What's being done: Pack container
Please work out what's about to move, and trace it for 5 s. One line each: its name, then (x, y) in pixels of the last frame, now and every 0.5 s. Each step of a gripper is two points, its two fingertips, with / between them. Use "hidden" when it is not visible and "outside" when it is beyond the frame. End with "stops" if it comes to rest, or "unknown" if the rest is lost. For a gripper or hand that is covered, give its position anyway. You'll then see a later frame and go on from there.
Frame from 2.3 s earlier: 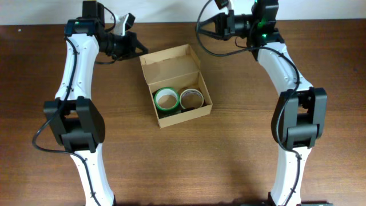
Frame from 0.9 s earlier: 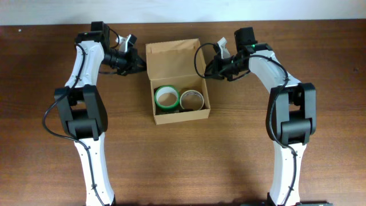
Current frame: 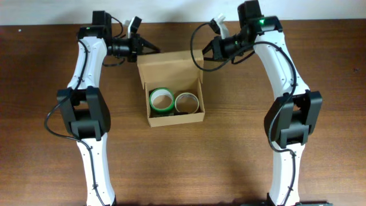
cardboard box with lid: (173, 88) (174, 94) (175, 100) stops
robot's left gripper: (161, 49)/(161, 49) (163, 62)/(163, 62) (156, 78)/(156, 78) (144, 85)/(144, 85) (147, 108)/(147, 108) (150, 112)/(150, 112) (119, 84)/(128, 85) (83, 71)/(111, 69) stops
robot's right gripper: (198, 57)/(198, 57) (196, 67)/(196, 67) (197, 82)/(197, 82) (198, 97)/(198, 97) (198, 100)/(198, 100) (198, 107)/(198, 107) (228, 61)/(229, 61) (237, 60)/(264, 58) (237, 61)/(264, 59) (229, 60)/(258, 54) (260, 107)/(298, 97)

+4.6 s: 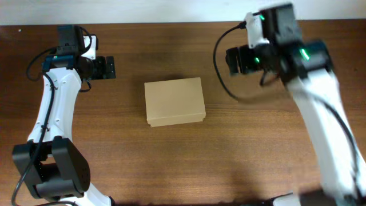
robot's left gripper: (84, 72)/(112, 69) (84, 71)/(112, 69) (84, 71)/(112, 69) (84, 71)/(112, 69) (84, 71)/(112, 69) (92, 84)/(123, 84) (80, 107)/(115, 107) (88, 121)/(121, 120) (90, 128)/(122, 127) stops
robot's right gripper: (229, 58)/(260, 50) (263, 121)/(299, 113) (262, 142)/(294, 140) (254, 149)/(282, 147) stops

